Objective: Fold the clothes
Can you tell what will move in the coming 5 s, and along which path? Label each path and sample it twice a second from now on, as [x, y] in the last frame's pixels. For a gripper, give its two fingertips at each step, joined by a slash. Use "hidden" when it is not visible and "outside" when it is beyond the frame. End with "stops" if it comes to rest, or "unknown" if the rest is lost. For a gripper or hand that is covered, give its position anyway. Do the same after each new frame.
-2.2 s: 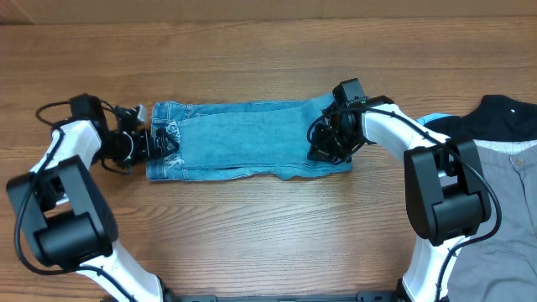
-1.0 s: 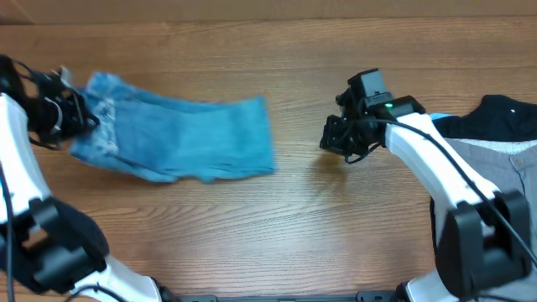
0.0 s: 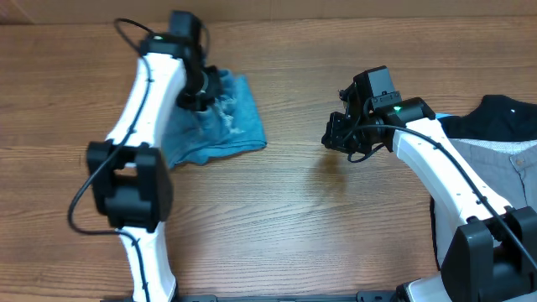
blue denim jeans: [206, 120] [212, 120] [213, 120] [213, 120] [226, 125] [240, 128] [244, 127] [248, 126] [252, 125] stops
robot's left gripper: [215, 102]/[215, 102] [230, 110]/[264, 99] [186, 72]/[224, 61] [162, 84]/[203, 80] [172, 101]/[201, 101] [191, 132]/[207, 131] [194, 135]/[208, 134] [196, 135]/[210, 134] [196, 135]/[210, 134] [198, 112]/[217, 110] [267, 74]/[272, 76]
robot's right gripper: [323, 141]/[324, 142] [322, 141]/[324, 141] [271, 115]/[287, 110] [235, 134]/[242, 132] [271, 140]/[272, 140] [285, 129]/[287, 130] [276, 128]/[276, 128] [298, 106]/[307, 108] [284, 120]/[284, 120] [297, 130]/[297, 130] [299, 115]/[299, 116]

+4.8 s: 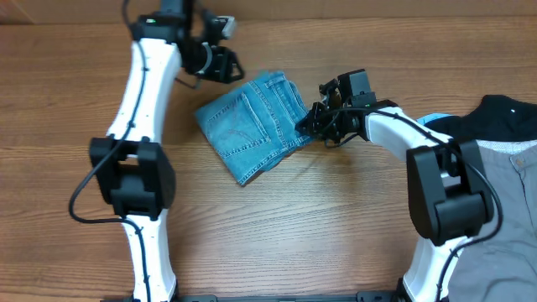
blue denim jeans: [253, 126] [254, 126] [255, 126] [255, 127] [255, 127] [260, 132] [298, 140] [306, 144] stops
robot's left gripper: [236, 71]/[247, 73] [272, 88]/[276, 89] [270, 81]/[279, 83] [182, 49]/[205, 47] [188, 88]/[209, 88] [188, 95]/[209, 94] [203, 101]/[230, 101] [237, 128]/[255, 124] [250, 153]/[275, 145] [271, 158]/[291, 149] [287, 161]/[289, 161]
robot's right gripper: [297, 126]/[298, 127] [302, 118]/[303, 119] [306, 135]/[306, 135] [309, 124]/[313, 126] [255, 149]/[256, 149] [276, 162]/[276, 162] [335, 158]/[335, 159] [318, 143]/[319, 143] [314, 153]/[314, 153] [314, 153]/[314, 153] [314, 158]/[314, 158]

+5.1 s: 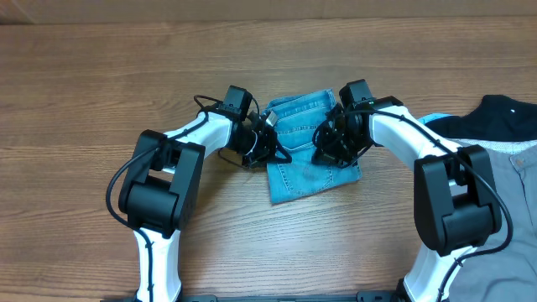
blue denim jeans: [309, 145] [175, 55] [92, 69] [96, 81] stops
robot's left gripper: [285, 161]/[287, 160] [179, 71]/[180, 70] [101, 79]/[102, 77] [97, 103]/[103, 77] [82, 115]/[83, 82] [75, 98]/[115, 81] [113, 172]/[171, 181] [107, 195]/[167, 201] stops
robot's right gripper: [314, 162]/[314, 162] [323, 139]/[323, 139] [323, 139]/[323, 139] [323, 138]/[325, 138] [325, 142]/[325, 142] [331, 139]/[331, 139] [394, 154]/[440, 148] [399, 188]/[446, 185] [400, 189]/[448, 188] [393, 164]/[441, 158] [376, 171]/[418, 164]

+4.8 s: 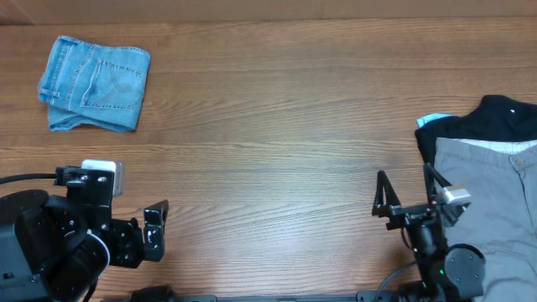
robot's left gripper: [106, 195]/[166, 201] [106, 196]/[166, 201] [106, 195]/[166, 201] [107, 196]/[166, 201] [107, 165]/[168, 176] [145, 185]/[195, 199] [165, 178]/[209, 193] stops
robot's right gripper: [381, 172]/[425, 165] [371, 173]/[412, 167] stops

